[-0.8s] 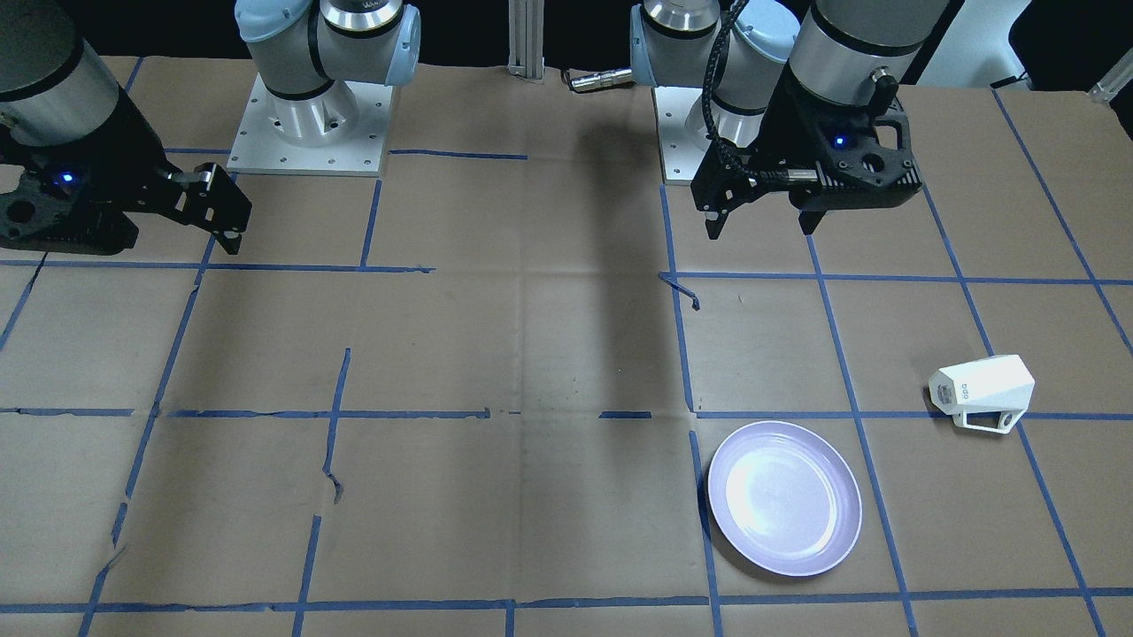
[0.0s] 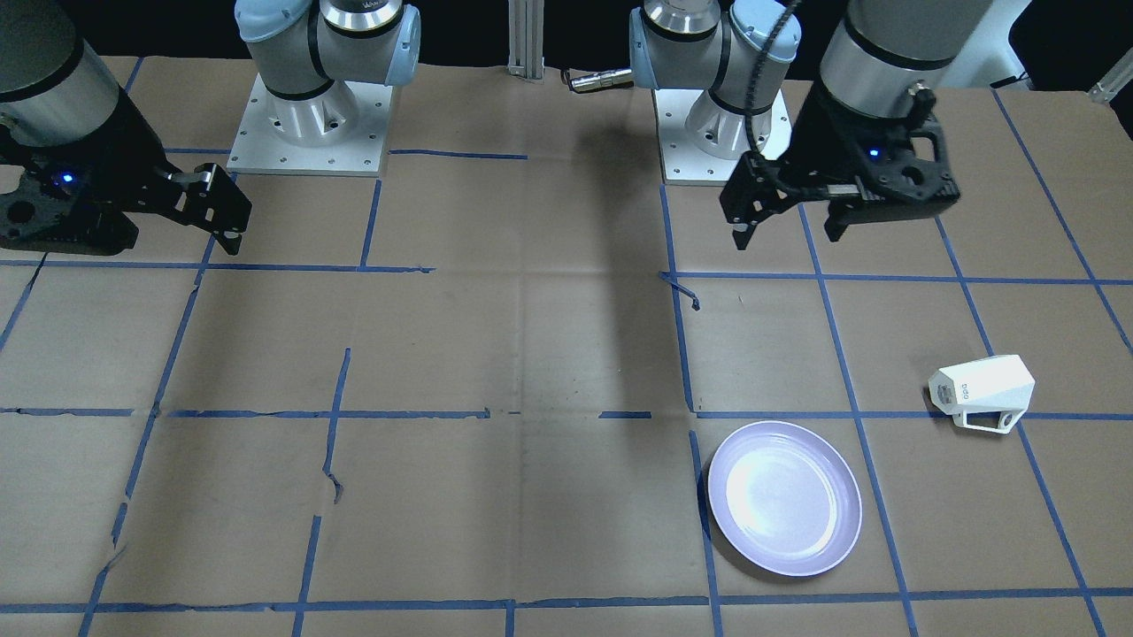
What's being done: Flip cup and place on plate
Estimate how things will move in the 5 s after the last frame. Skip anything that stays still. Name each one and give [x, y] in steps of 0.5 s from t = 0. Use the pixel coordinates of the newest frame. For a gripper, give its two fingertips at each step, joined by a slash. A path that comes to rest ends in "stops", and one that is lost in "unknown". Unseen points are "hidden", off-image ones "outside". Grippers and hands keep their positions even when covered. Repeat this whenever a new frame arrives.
white faceted cup with handle: [983, 389] [983, 389] [983, 389] [983, 389] [983, 389] [983, 389] [983, 389] [983, 389] [991, 385] [1007, 378] [1055, 334]
robot's left gripper: [826, 237]/[742, 244] [996, 257]/[917, 262] outside/[1112, 244] outside outside [1096, 360]/[1095, 339] [1027, 374]/[1038, 347] [1001, 378]/[1017, 347] [1003, 382]/[1012, 366] [1027, 367]/[1028, 366] [1104, 310]/[1106, 309]

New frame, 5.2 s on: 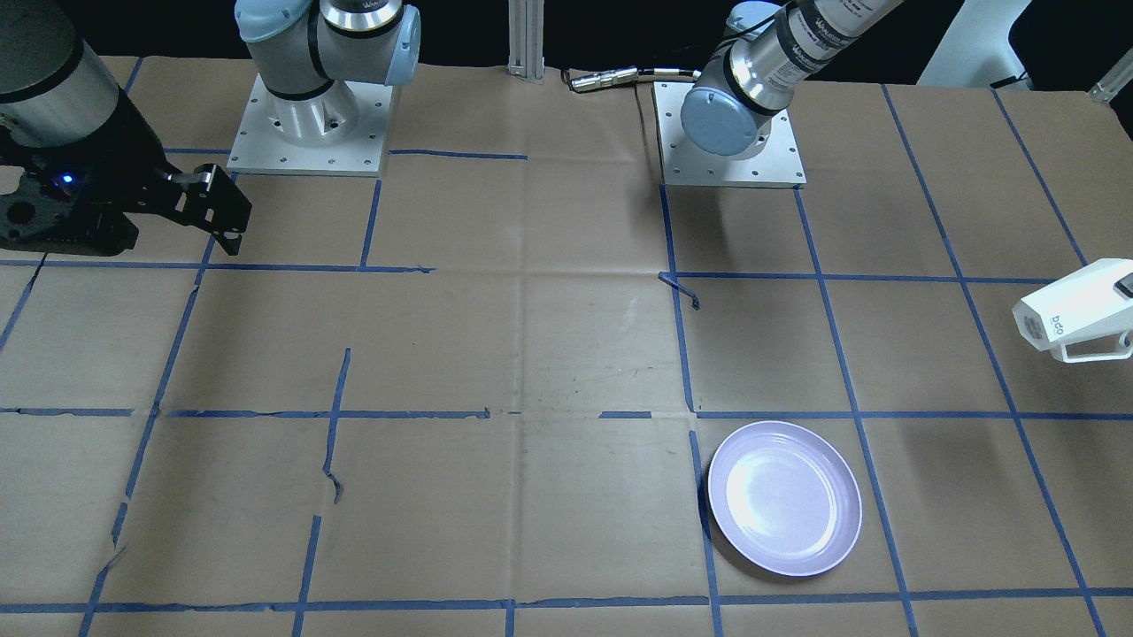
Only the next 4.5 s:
white faceted cup with handle: [1082, 310] [1009, 359] [945, 401] [896, 429] [847, 457] [828, 463] [811, 468] [793, 474] stops
robot's left gripper: [1121, 296]/[1123, 295] [1058, 347]/[1056, 347] [901, 388]/[897, 389] [817, 402]/[813, 402] [818, 440]/[814, 440] [789, 486]/[786, 485] [786, 474]/[779, 473] [810, 462]/[751, 458] [846, 388]/[768, 385] [835, 297]/[750, 299]

